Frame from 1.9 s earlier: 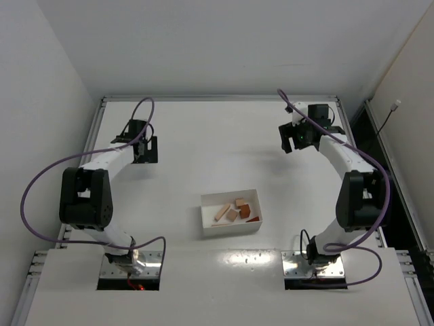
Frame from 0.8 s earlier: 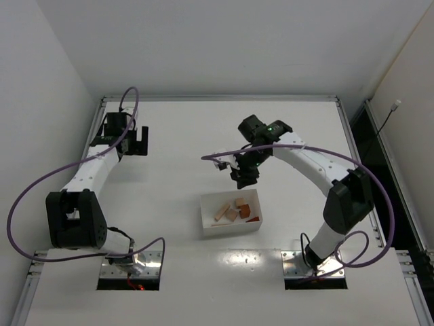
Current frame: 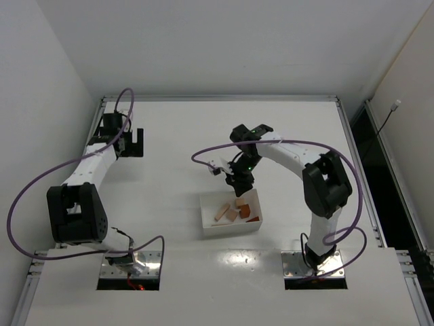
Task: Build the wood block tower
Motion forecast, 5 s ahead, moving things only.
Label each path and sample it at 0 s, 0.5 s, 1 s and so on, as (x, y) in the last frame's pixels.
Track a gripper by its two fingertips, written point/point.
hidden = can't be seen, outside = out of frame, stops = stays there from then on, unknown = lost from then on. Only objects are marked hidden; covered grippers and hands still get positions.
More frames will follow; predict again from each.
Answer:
white plastic bin: (231, 213) (231, 211) (230, 179) (231, 136) (230, 147) (223, 155) (218, 152) (220, 130) (252, 108) (298, 133) (304, 126)
long light wood block: (221, 225) hidden hidden hidden hidden hidden (207, 168) hidden (207, 168) stops
long light wood block: (222, 212) (222, 212) hidden hidden (219, 148) (206, 167) (200, 184) stops
light wood cube: (232, 215) (232, 214) hidden hidden hidden (209, 161) (199, 169) stops
lettered light wood cube: (240, 202) (239, 202) hidden hidden hidden (205, 166) (196, 175) stops
red-brown triangular block: (253, 220) (255, 215) hidden hidden hidden hidden hidden (206, 174) stops
red-brown arch block: (245, 211) (245, 209) hidden hidden (245, 154) hidden hidden hidden (214, 183) stops
robot's left gripper: (116, 152)/(139, 152) (115, 152)/(138, 153) (111, 152)/(134, 149) (106, 151)/(129, 148) (100, 154)/(124, 150) (102, 155)/(126, 151) (106, 154)/(128, 150) (108, 154)/(130, 149) (108, 154)/(130, 150) (112, 153)/(134, 148) (114, 150)/(136, 146)
robot's right gripper: (236, 196)/(234, 192) (228, 194)/(228, 194) (237, 158)/(237, 158) (232, 132)/(232, 132) (231, 138)/(231, 138) (217, 154)/(217, 154) (210, 155)/(210, 155) (212, 127)/(212, 127) (248, 96)/(248, 96) (312, 121)/(312, 121) (319, 120)/(319, 120)

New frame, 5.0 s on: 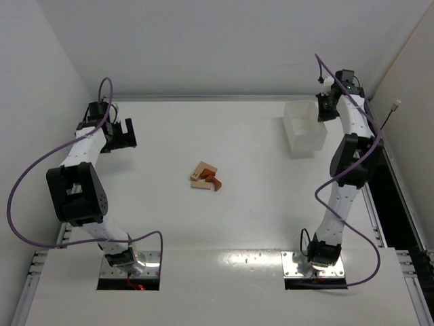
long light wood block: (201, 185) (201, 185) (201, 185) (201, 185) (201, 185) (201, 185) (201, 185) (198, 190) stops
red-brown triangular block: (206, 174) (206, 174) (206, 174) (206, 174) (206, 174) (206, 174) (206, 174) (199, 180) (196, 183) stops
robot's left gripper: (114, 150)/(136, 146) (112, 152)/(134, 148) (113, 152)/(135, 148) (116, 160)/(138, 156) (111, 155)/(134, 152) (109, 162)/(133, 159) stops
robot's right gripper: (319, 120)/(319, 120) (325, 122)/(327, 122) (311, 129)/(331, 128) (271, 116)/(289, 103) (242, 144)/(242, 143) (222, 159)/(222, 159) (214, 171)/(214, 171) (205, 177)/(205, 177) (209, 176)/(210, 173) (212, 166)/(216, 157) (209, 168)/(211, 156)

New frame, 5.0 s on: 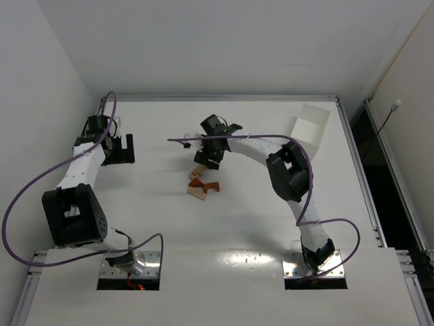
long light wood block: (210, 163) (214, 162) (233, 164) (234, 157) (234, 157) (234, 156) (234, 156) hidden (234, 156) stops
robot's right gripper: (209, 168)/(211, 156) (208, 163)/(209, 161) (233, 165)/(235, 164) (230, 155)/(233, 154) (232, 158)/(236, 157) (220, 154)/(236, 148) (207, 176)/(208, 166) (196, 204)/(197, 194) (193, 199)/(195, 190) (196, 199)/(198, 189) (196, 194)/(197, 191)

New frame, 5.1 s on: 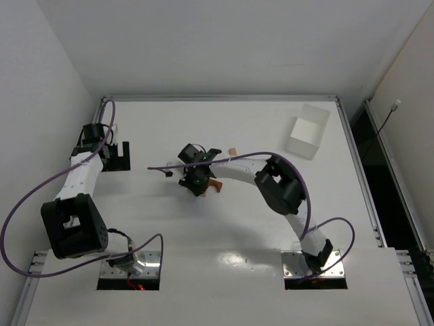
long light wood block: (234, 156) (234, 156) (234, 156) (234, 156) (234, 156) (234, 156) (230, 157) (225, 159) stops
long light wood block: (197, 191) (193, 187) (238, 141) (249, 149) (247, 157) (244, 154) (239, 156) (233, 160) stops
robot's right gripper: (196, 193)/(197, 192) (190, 188)/(191, 185) (231, 140)/(234, 138) (252, 148)/(256, 147) (245, 159)/(248, 159) (242, 155)/(245, 154) (236, 158)/(239, 157) (229, 162)/(232, 161) stops

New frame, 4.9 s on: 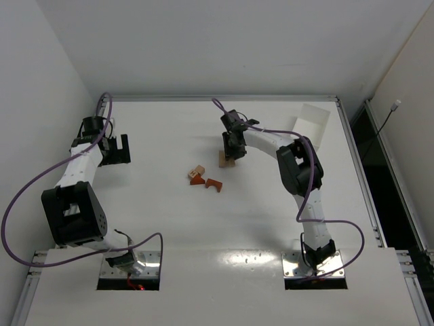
robot's right gripper: (228, 159)/(232, 159) (222, 162)/(236, 160) (216, 158)/(235, 157) (214, 157)/(234, 155) (214, 158)/(234, 157) (212, 159)/(232, 158) (212, 159)/(232, 158) (212, 159)/(232, 158) (214, 160)/(232, 158) (221, 163)/(233, 161) (219, 163)/(234, 160)

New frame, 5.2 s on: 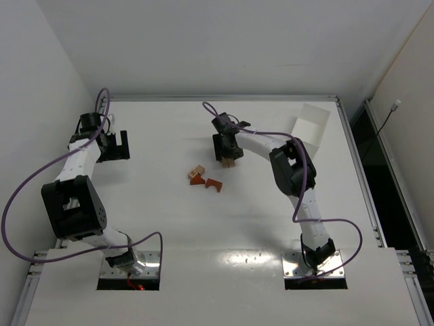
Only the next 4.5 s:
light wood cube: (199, 170) (199, 170) (199, 170) (199, 170) (199, 170) (199, 170) (199, 170) hidden hidden (203, 151)
lettered light wood cube: (193, 175) (193, 175) (193, 175) (193, 175) (193, 175) (193, 175) (193, 175) (193, 175) (194, 174) (201, 155)
robot's left gripper: (105, 160)/(128, 157) (106, 160)/(128, 157) (114, 165)/(136, 163) (171, 157)/(189, 163) (186, 154)/(200, 163) (188, 167)/(199, 173) (193, 169)/(203, 175) (196, 169)/(204, 174) (199, 173)/(203, 175) (202, 157)/(206, 159)
robot's right gripper: (221, 160)/(232, 159) (216, 158)/(236, 156) (225, 140)/(244, 130) (257, 161)/(272, 146) (262, 158)/(278, 143) (263, 156)/(279, 142) (263, 155)/(278, 141) stops

